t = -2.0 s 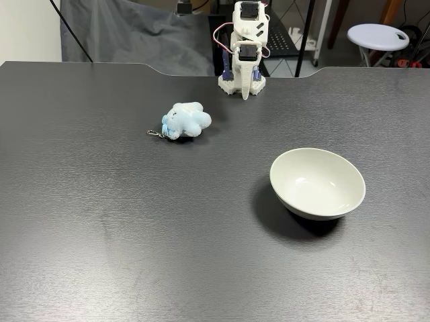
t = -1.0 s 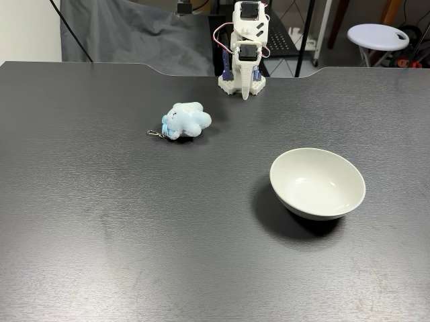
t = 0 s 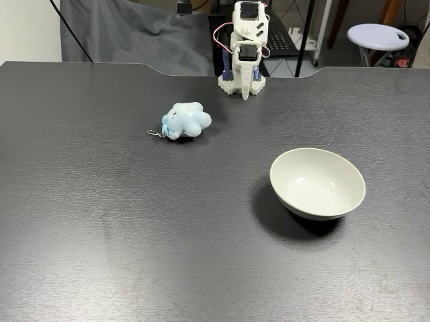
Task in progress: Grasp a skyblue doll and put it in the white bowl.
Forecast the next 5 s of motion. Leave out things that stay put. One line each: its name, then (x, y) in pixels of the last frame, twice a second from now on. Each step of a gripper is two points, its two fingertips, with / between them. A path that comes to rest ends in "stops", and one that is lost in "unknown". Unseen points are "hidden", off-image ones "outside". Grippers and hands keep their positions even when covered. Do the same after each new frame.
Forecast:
gripper: (244, 100)/(244, 100) (244, 100)/(244, 100) (244, 100)/(244, 100) (245, 100)/(245, 100) (249, 74)/(249, 74) (176, 74)/(176, 74) (167, 93)/(166, 93) (165, 94)/(165, 95) (171, 108)/(173, 109) (172, 105)/(174, 107) (195, 90)/(197, 92)

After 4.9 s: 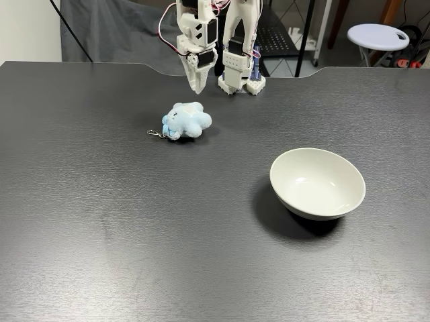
gripper: (195, 91)/(197, 93) (195, 90)/(210, 102) (174, 98)/(198, 113) (161, 99)/(180, 116) (164, 103)/(183, 121) (174, 104)/(196, 121) (177, 107)/(198, 124) (179, 109)/(200, 127) (179, 111)/(200, 128) (178, 106)/(197, 125) (181, 109)/(202, 127)

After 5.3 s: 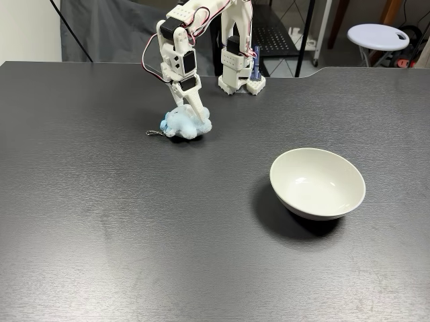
sky-blue plush doll keychain: (186, 122) (182, 118) (176, 113) (172, 88) (302, 88) (340, 108) (334, 135) (320, 144) (319, 166) (318, 193) (318, 193)
gripper: (182, 109)/(203, 127) (182, 111)/(190, 117) (177, 108)/(182, 112) (176, 89)/(178, 91) (311, 90)/(321, 88) (338, 111)/(350, 108) (337, 137)/(349, 134) (319, 149)/(329, 148) (319, 150)/(342, 146) (317, 149)/(354, 142) (221, 66)/(231, 46)

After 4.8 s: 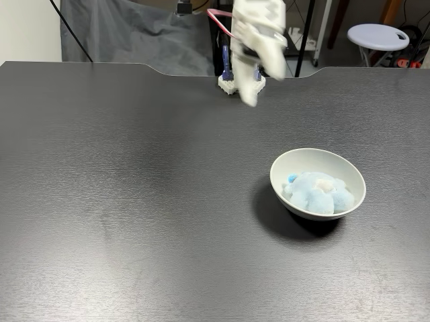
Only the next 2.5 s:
gripper: (255, 108)/(278, 90) outside (255, 23)/(255, 23) (250, 81)/(250, 81) (247, 93)/(247, 93) (244, 100)/(244, 100)

